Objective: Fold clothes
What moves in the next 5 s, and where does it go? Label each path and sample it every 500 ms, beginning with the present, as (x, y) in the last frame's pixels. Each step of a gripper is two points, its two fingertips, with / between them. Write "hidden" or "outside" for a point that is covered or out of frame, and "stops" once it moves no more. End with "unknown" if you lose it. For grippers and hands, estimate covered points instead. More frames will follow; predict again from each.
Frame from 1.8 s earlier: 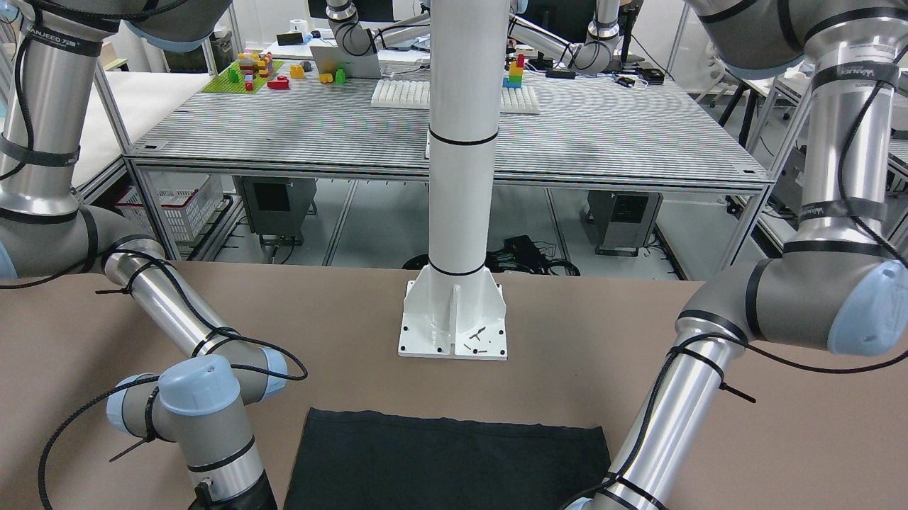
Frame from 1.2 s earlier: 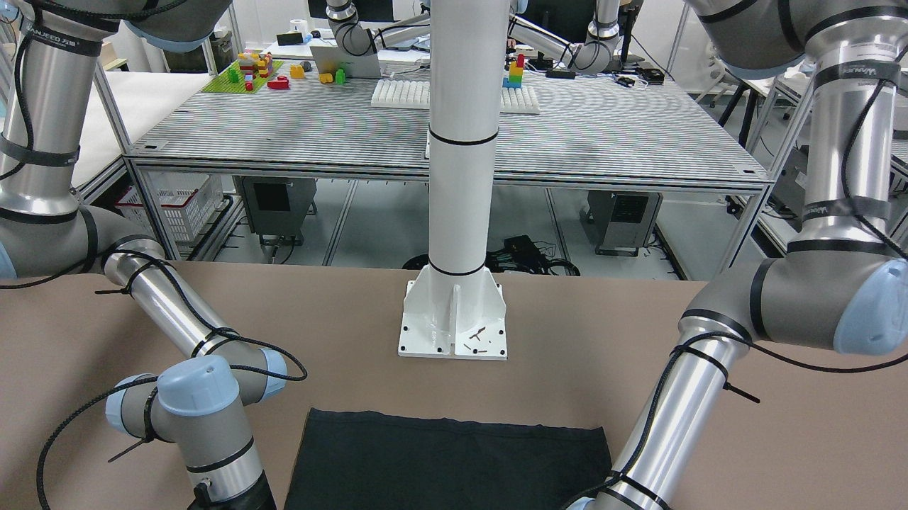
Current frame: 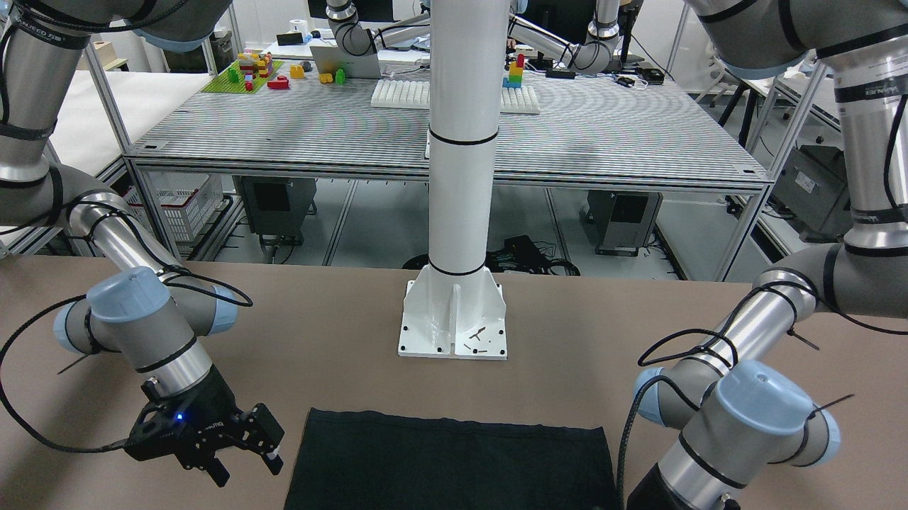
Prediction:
left gripper: (277, 470)/(223, 483) (293, 449)/(245, 461) (310, 428)/(267, 438) (324, 411)/(286, 421) (326, 420)/(288, 430) (329, 425)/(291, 435) (331, 420)/(299, 429) (326, 417)/(312, 422) (324, 414)/(319, 416) stops
right gripper: outside outside outside (603, 456)/(643, 473) (604, 457)/(644, 475) (604, 459)/(644, 477) (604, 463)/(644, 480) (604, 465)/(644, 482) (601, 461)/(640, 477) (591, 447)/(629, 463) (582, 434)/(619, 448)

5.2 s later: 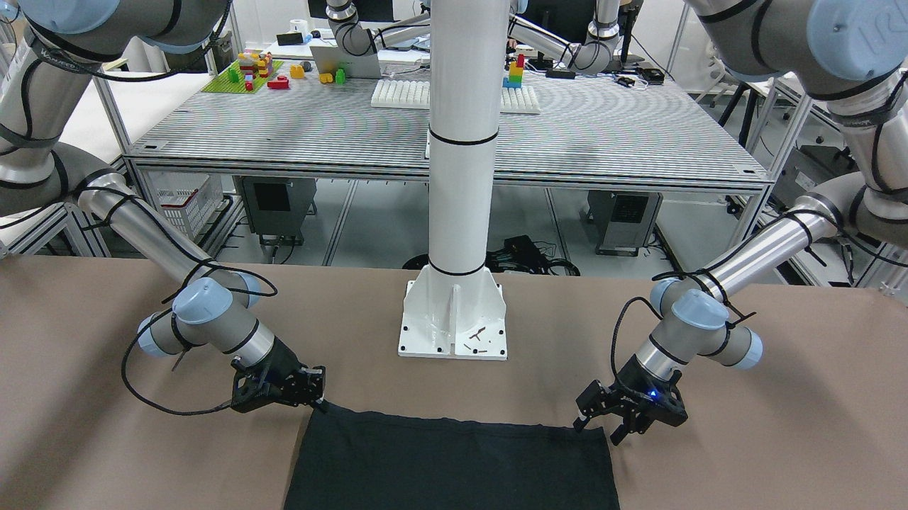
black t-shirt: (448, 468) (448, 468) (448, 467) (448, 466) (444, 459) (438, 451) (435, 425) (433, 395) (429, 398) (424, 419) (423, 437)
left gripper: (324, 405)/(319, 408) (324, 405)/(320, 408) (325, 405)/(321, 408) (325, 405)/(321, 408) (324, 384)/(319, 387) (322, 361)/(318, 364) (314, 314)/(311, 318) (304, 261)/(302, 265) (297, 262)/(296, 267) (291, 292)/(290, 298) (275, 334)/(273, 340)
right gripper: (577, 428)/(614, 442) (577, 429)/(612, 441) (578, 429)/(609, 440) (585, 429)/(593, 433) (580, 415)/(586, 418) (574, 399)/(579, 403) (575, 351)/(578, 355) (577, 294)/(579, 298) (571, 305)/(573, 309) (561, 353)/(564, 358) (573, 400)/(577, 406)

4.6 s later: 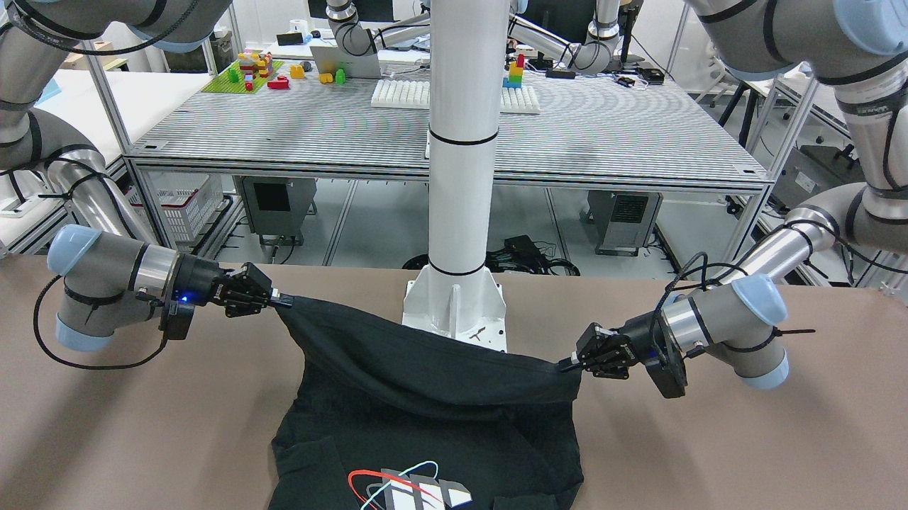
black t-shirt: (423, 425) (423, 441) (423, 458) (422, 473) (411, 477) (400, 479) (400, 481) (400, 483) (401, 484) stops
left gripper: (289, 300)/(288, 306) (270, 346)/(268, 351) (252, 391)/(247, 397) (234, 437)/(228, 442) (227, 463)/(221, 469) (218, 487)/(211, 493) outside outside outside outside outside
right gripper: (559, 366)/(562, 371) (578, 412)/(582, 417) (598, 458)/(603, 464) (613, 501)/(619, 505) (596, 509)/(603, 509) (579, 509)/(586, 509) outside outside outside outside outside

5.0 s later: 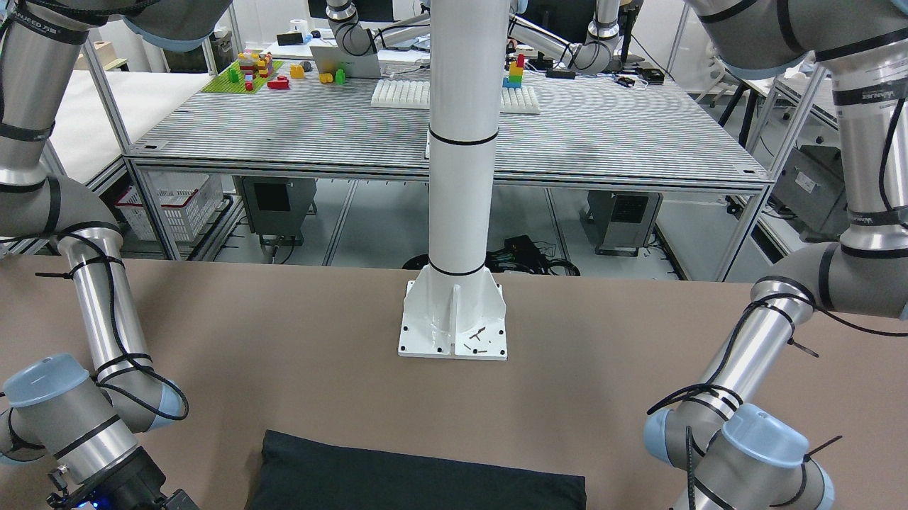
black t-shirt: (407, 486) (407, 486) (407, 486) (407, 486) (407, 486) (407, 486) (403, 475) (399, 462) (405, 446) (408, 448) (412, 449)
left gripper: outside outside outside (279, 462)/(257, 465) (277, 459)/(262, 463) (274, 457)/(267, 461) (303, 423)/(298, 428) (341, 381)/(336, 386) (378, 354)/(371, 359) (362, 386)/(343, 397) (347, 417)/(316, 435)

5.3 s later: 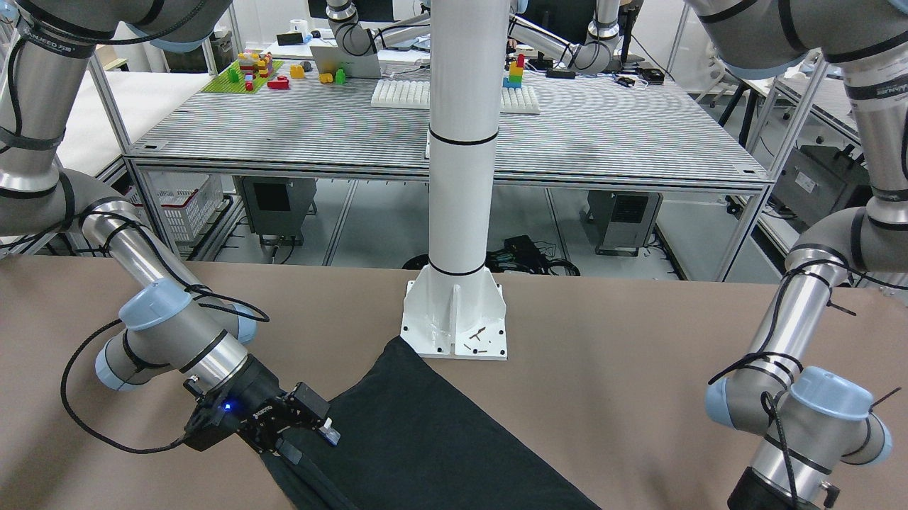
right gripper: outside (626, 509)/(663, 509) (617, 509)/(651, 509) (608, 509)/(640, 509) (603, 509)/(633, 509) (597, 509)/(624, 509) (593, 509)/(605, 509) (603, 509)/(612, 509) (617, 509)/(625, 509) outside outside

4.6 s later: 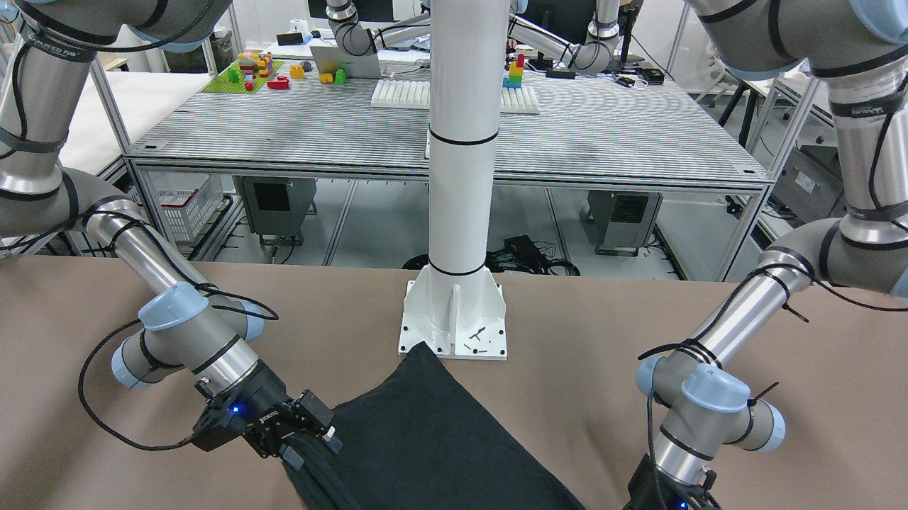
black t-shirt: (423, 452) (421, 456) (420, 460) (430, 468) stops
left gripper: (338, 449)/(299, 468) (329, 447)/(290, 465) (320, 445)/(281, 462) (319, 449)/(280, 464) (320, 455)/(279, 469) (329, 465)/(284, 481) (346, 477)/(295, 498) outside outside outside outside

